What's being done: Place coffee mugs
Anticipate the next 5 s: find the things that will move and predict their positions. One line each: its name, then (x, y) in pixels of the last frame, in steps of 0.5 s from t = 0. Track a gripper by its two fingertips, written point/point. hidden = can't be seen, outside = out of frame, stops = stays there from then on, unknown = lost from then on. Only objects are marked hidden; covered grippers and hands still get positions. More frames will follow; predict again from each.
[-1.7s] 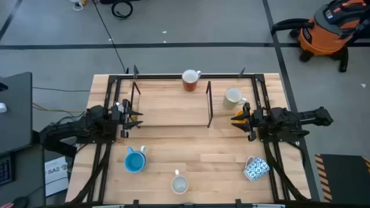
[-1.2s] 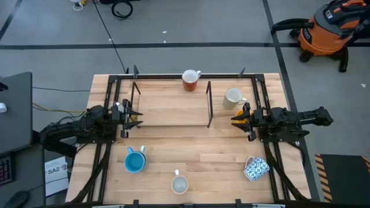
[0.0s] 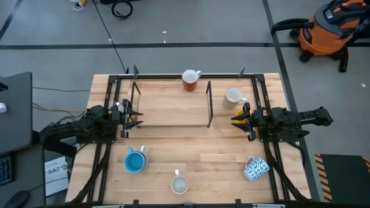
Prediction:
yellow and white mug: (127, 113) (127, 113) (127, 113) (127, 113) (127, 113) (127, 113) (127, 113) (127, 113) (127, 113) (127, 112) (123, 106)
robot's left gripper: (144, 115)/(143, 121) (144, 115)/(143, 121) (137, 108)/(138, 114) (126, 84)/(128, 89) (114, 81)/(119, 84) (109, 95)/(115, 97) (111, 95)/(116, 97) (115, 96)/(119, 99) (120, 104)/(124, 106) (121, 105)/(123, 106) (121, 102)/(121, 102)

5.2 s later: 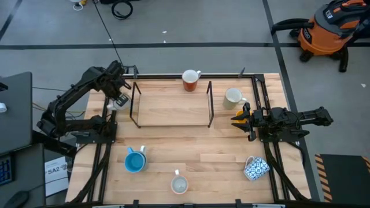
yellow and white mug: (121, 103) (120, 93) (121, 77) (140, 72) (149, 78) (149, 86) (149, 91) stops
robot's left gripper: (117, 96)/(117, 97) (115, 87)/(116, 87) (111, 69)/(111, 70) (131, 56)/(132, 56) (147, 71)/(147, 71) (149, 77)/(149, 77) (149, 82)/(149, 82) (148, 83)/(148, 83) (149, 82)/(149, 84) (151, 81)/(151, 85) (153, 77)/(152, 82)

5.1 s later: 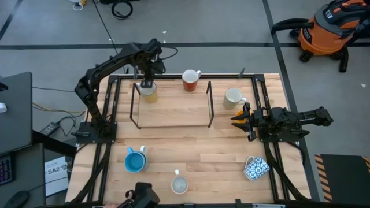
robot's left gripper: (154, 75)/(153, 80) (157, 70)/(158, 75) (166, 80)/(166, 85) (163, 93)/(164, 98) (153, 119)/(154, 125) (144, 143)/(144, 149) (136, 146)/(136, 152) (136, 146)/(136, 152) (137, 147)/(137, 154) (139, 150)/(138, 156) (139, 151)/(139, 153)
robot's right gripper: (232, 123)/(231, 118) (232, 119)/(231, 114) (243, 97)/(243, 93) (240, 90)/(242, 86) (234, 95)/(235, 90) (233, 97)/(234, 93) stops

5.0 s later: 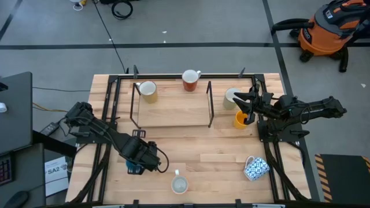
blue mug: (136, 162) (137, 163) (146, 153) (160, 127) (165, 104) (168, 91) (168, 92) stops
robot's left gripper: (139, 151)/(139, 153) (140, 152)/(140, 152) (151, 148)/(151, 148) (164, 106)/(164, 107) (168, 85)/(168, 85) (168, 83)/(168, 84) (169, 85)/(169, 85) (166, 85)/(166, 86) (166, 85)/(166, 86) stops

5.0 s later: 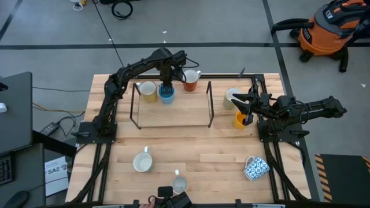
robot's left gripper: (167, 84)/(167, 89) (166, 83)/(166, 88) (164, 78)/(164, 83) (158, 90)/(160, 95) (161, 111)/(163, 117) (160, 117)/(162, 123) (155, 140)/(158, 145) (148, 165)/(152, 171) (148, 174)/(152, 180) (155, 168)/(160, 172) (149, 168)/(154, 172)
robot's right gripper: (231, 99)/(232, 94) (231, 99)/(232, 94) (231, 99)/(232, 94) (231, 98)/(233, 93) (237, 96)/(239, 91) (248, 95)/(249, 89) (244, 99)/(245, 93) stops

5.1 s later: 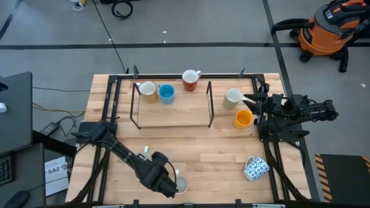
wide white mug: (143, 161) (148, 159) (152, 157) (165, 153) (174, 147) (176, 144) stops
robot's left gripper: (149, 167)/(154, 171) (146, 162)/(151, 166) (152, 164)/(154, 168) (162, 160)/(162, 160) (172, 153)/(171, 154) (173, 150)/(171, 153) (175, 149)/(173, 153) (172, 148)/(172, 153) (150, 143)/(151, 148) (147, 147)/(148, 151) (152, 151)/(153, 155)
robot's right gripper: (243, 100)/(244, 95) (243, 100)/(244, 95) (243, 100)/(244, 95) (243, 101)/(243, 96) (233, 117)/(232, 112) (228, 123)/(226, 118) (225, 126)/(223, 121) (219, 128)/(217, 123) (191, 129)/(190, 123) (176, 133)/(176, 128) (175, 137)/(175, 132)

